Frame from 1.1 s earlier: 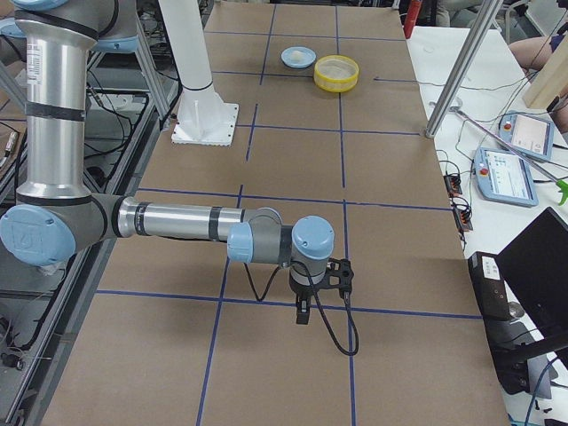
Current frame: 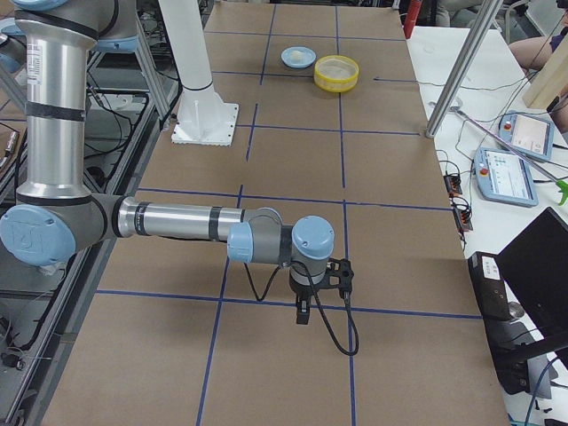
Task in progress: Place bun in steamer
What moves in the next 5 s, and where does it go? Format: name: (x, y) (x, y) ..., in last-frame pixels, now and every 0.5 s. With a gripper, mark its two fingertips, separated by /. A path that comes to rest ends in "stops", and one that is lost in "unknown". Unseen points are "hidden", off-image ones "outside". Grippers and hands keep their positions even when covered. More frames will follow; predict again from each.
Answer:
white bun: (296, 56) (296, 56) (296, 56) (296, 56) (296, 56) (296, 56) (296, 56) (298, 56) (306, 55) (315, 55) (324, 57)
right gripper: outside outside outside (306, 48)/(306, 42) (302, 52)/(303, 47) (299, 57)/(300, 52) (296, 60)/(297, 55) (298, 60)/(299, 56) (307, 59)/(307, 55) (316, 58)/(316, 54) (325, 60)/(325, 56)

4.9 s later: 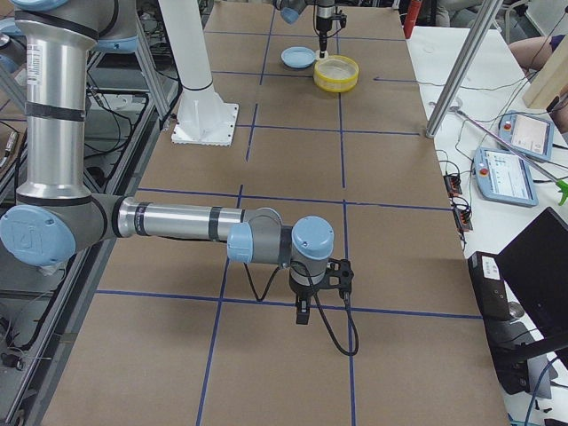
white bun: (321, 54) (331, 63) (334, 68) stops
right gripper: (322, 58)/(322, 53) (331, 67)/(331, 63) (334, 72)/(334, 67) (333, 74)/(333, 69) (334, 72)/(334, 67) (342, 58)/(342, 53) (342, 22)/(342, 18) outside outside outside outside

